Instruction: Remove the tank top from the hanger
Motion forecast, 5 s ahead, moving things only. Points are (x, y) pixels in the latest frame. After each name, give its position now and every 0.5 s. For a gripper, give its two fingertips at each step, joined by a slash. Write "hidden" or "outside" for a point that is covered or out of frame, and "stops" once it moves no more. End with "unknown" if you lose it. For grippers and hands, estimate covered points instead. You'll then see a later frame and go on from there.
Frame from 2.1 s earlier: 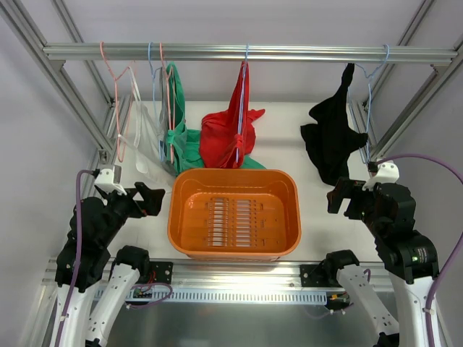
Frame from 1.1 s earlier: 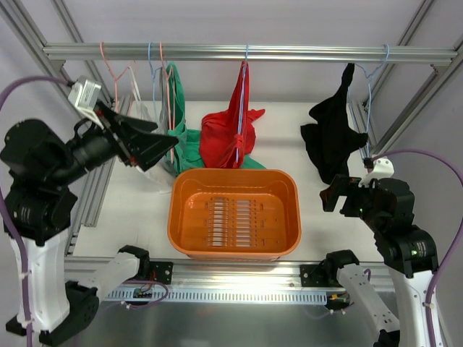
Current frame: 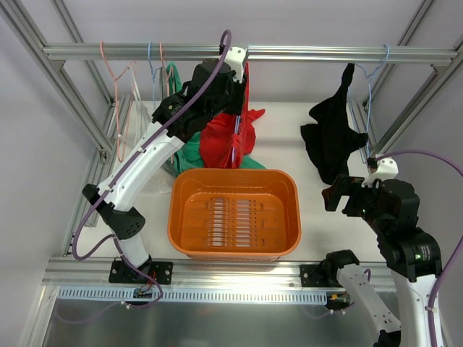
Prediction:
red tank top: (228, 130) (232, 130) (238, 130) (246, 130) (249, 128) (258, 130) (270, 145) (272, 152) (272, 151) (280, 147) (296, 138)
blue wire hanger: (239, 106) (246, 102) (255, 105) (265, 110) (265, 106) (277, 110) (287, 131) (284, 129) (283, 128) (284, 126) (295, 101)
robot's left gripper: (239, 97)/(245, 99) (248, 98)/(249, 99) (264, 94)/(265, 94) (270, 105)/(270, 105) (268, 100)/(269, 100) (287, 103)/(287, 103) (292, 129)/(292, 129) (287, 127)/(287, 128) (288, 127)/(288, 127) (286, 128)/(286, 129) (282, 116)/(283, 116)
robot's right gripper: (324, 191)/(353, 192) (323, 192)/(352, 194) (319, 192)/(346, 193) (304, 175)/(328, 174) (294, 151)/(316, 152) (299, 149)/(321, 150) (318, 145)/(334, 147) (313, 138)/(328, 139) (313, 135)/(320, 136) (342, 125)/(342, 125) (358, 102)/(358, 102)

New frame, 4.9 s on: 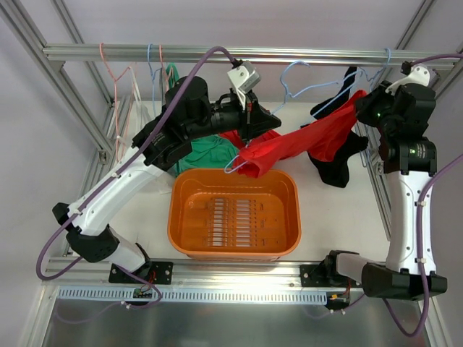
red tank top: (297, 139) (300, 134) (315, 148) (304, 173) (302, 175) (300, 178) (300, 179) (300, 179) (299, 179) (299, 179) (295, 176)
blue wire hanger: (291, 111) (320, 48) (326, 45) (302, 67) (281, 83) (261, 99) (254, 96) (253, 103) stops
robot's left gripper: (281, 121)/(282, 121) (312, 59)/(313, 59) (329, 46)/(330, 46) (290, 85)/(290, 85) (255, 129)/(255, 129) (251, 122)/(252, 122) (259, 91)/(259, 91) (254, 100)/(254, 100) (229, 105)/(259, 109) (212, 130)/(241, 137) (183, 140)/(212, 148)
robot's right gripper: (358, 100)/(358, 100) (385, 94)/(385, 94) (387, 98)/(387, 98) (339, 156)/(339, 156) (316, 190)/(340, 197) (317, 182)/(341, 188) (313, 180)/(337, 186) (308, 186)/(333, 188) (307, 194)/(332, 199) (303, 202)/(325, 214) (313, 201)/(313, 201)

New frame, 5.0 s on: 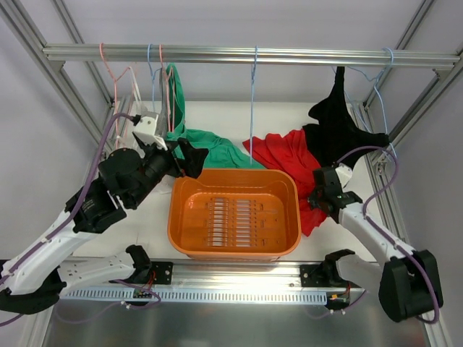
red tank top: (295, 176) (317, 159) (319, 132) (288, 146) (278, 195) (254, 212) (245, 216) stops
robot's left gripper: (177, 142)/(206, 149) (166, 161)/(194, 170) (156, 162)/(184, 172) (143, 162)/(172, 169) (145, 160)/(174, 167) (148, 160)/(177, 167) (152, 161)/(181, 168) (162, 163)/(189, 174) (173, 174)/(198, 187) (190, 182)/(212, 199) (192, 183)/(213, 200)
robot's right gripper: (314, 198)/(314, 198) (336, 146)/(337, 146) (333, 100)/(334, 99) (309, 122)/(310, 122) (281, 172)/(282, 171) (253, 197)/(254, 197) (239, 205)/(256, 195) (273, 178)/(297, 166) (344, 128)/(382, 124) (365, 119)/(388, 119) (366, 111)/(366, 111)

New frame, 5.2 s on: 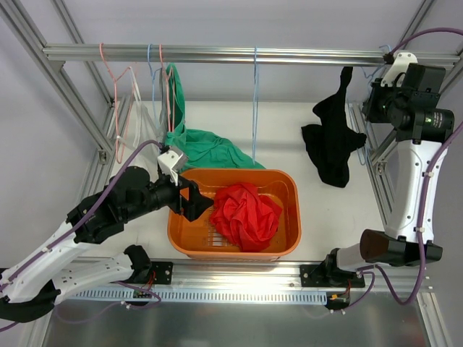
black tank top: (332, 134) (336, 139) (333, 162) (331, 183) (332, 186) (333, 189) (333, 189) (332, 190) (331, 192) (331, 189) (331, 187)
blue wire hanger: (365, 101) (371, 102) (369, 139) (370, 170) (375, 176) (375, 181) (375, 182) (374, 183) (370, 188) (365, 197) (372, 183)
robot's left gripper: (193, 183)/(214, 200) (208, 169)/(227, 189) (251, 153)/(269, 176) (332, 133)/(350, 153) (344, 133)/(356, 148) (350, 133)/(350, 133) (348, 128)/(357, 139) (355, 140)/(355, 140) (346, 135)/(347, 135) (334, 115)/(334, 115) (336, 112)/(336, 113)
robot's right gripper: (366, 109)/(366, 109) (372, 109)/(372, 109) (371, 133)/(371, 133) (373, 184)/(373, 184) (379, 191)/(379, 191) (380, 194)/(380, 194) (379, 197)/(379, 197) (379, 197)/(379, 197) (373, 199)/(373, 199) (368, 208)/(368, 208) (376, 204)/(376, 204)

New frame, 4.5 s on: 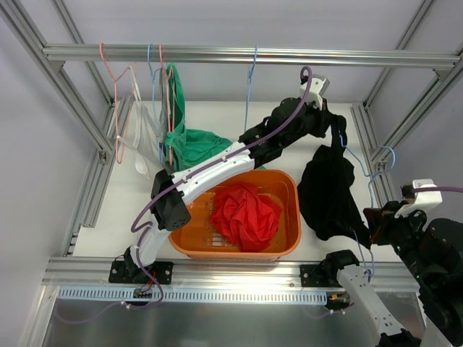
black tank top: (331, 189) (331, 187) (330, 190) (328, 198) stops
blue wire hanger: (365, 197) (372, 183) (387, 114) (390, 129) (371, 138) (370, 94) (370, 101) stops
robot's left gripper: (334, 115)/(334, 115) (336, 113)/(336, 113) (348, 160)/(349, 160) (341, 177)/(345, 180) (322, 162)/(339, 181) (314, 191)/(326, 215) (309, 197)/(320, 222) (312, 194)/(323, 220) (319, 193)/(330, 218) (338, 194)/(349, 217) (328, 198)/(339, 219)
robot's right gripper: (368, 208)/(368, 208) (376, 204)/(376, 204) (386, 145)/(386, 145) (384, 149)/(384, 149) (377, 176)/(377, 176) (371, 101)/(371, 101) (374, 107)/(374, 107) (372, 110)/(373, 110) (376, 109)/(412, 115) (396, 184)/(442, 194) (380, 187)/(423, 188)

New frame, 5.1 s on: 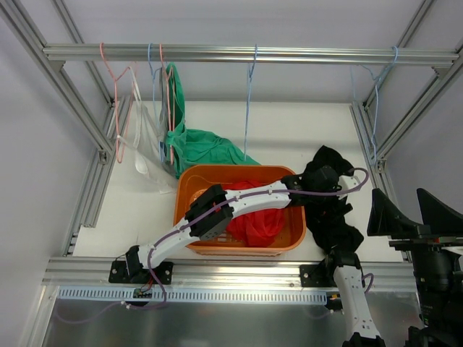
black tank top: (330, 201) (329, 201) (327, 187) (322, 161) (299, 137) (200, 124) (206, 159) (223, 171) (236, 185) (237, 201) (238, 204)
robot's left gripper: (328, 198)/(338, 219) (327, 208)/(327, 208) (335, 181)/(335, 182) (343, 119)/(343, 119) (336, 49)/(337, 50) outside (236, 82)/(236, 83) (239, 45)/(240, 45) (263, 115)/(263, 115) (237, 150)/(259, 169) (194, 126)/(227, 139)
robot's right gripper: (379, 187)/(422, 188) (381, 191)/(424, 190) (383, 190)/(427, 190) (392, 191)/(437, 194) (390, 183)/(433, 189) (382, 178)/(423, 183) (369, 174)/(408, 175) (360, 168)/(395, 167) (356, 165)/(390, 165) (347, 162)/(379, 161) (325, 147)/(349, 145)

